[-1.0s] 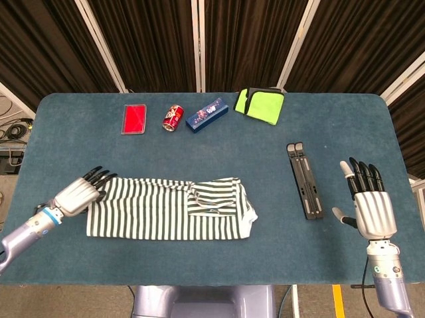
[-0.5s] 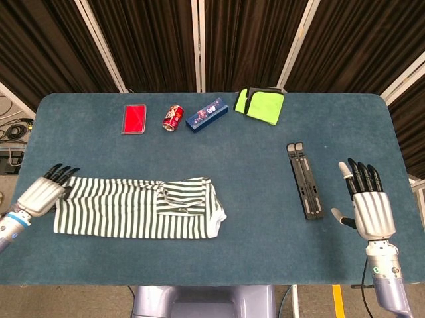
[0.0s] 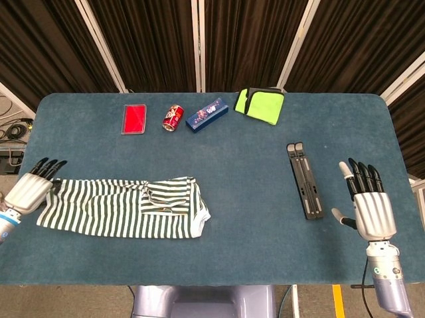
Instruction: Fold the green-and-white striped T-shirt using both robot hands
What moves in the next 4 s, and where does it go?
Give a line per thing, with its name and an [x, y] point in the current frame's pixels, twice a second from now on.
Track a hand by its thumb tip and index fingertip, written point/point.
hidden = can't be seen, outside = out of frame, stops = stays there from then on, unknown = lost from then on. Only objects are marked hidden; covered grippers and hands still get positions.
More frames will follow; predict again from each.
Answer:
green-and-white striped T-shirt: [126, 208] [147, 208] [159, 208] [163, 207] stops
left robot hand: [60, 182]/[66, 162] [114, 173]/[124, 150] [158, 179]/[170, 158] [184, 191]/[198, 171] [198, 199]/[212, 181] [198, 206]/[220, 181] [167, 195]/[184, 159] [149, 194]/[163, 156] [149, 194]/[158, 158]
right robot hand: [333, 210]/[342, 163] [336, 209]/[346, 161] [339, 207]/[350, 159] [341, 206]/[354, 158] [342, 206]/[355, 158] [341, 207]/[354, 158] [340, 208]/[353, 159] stops

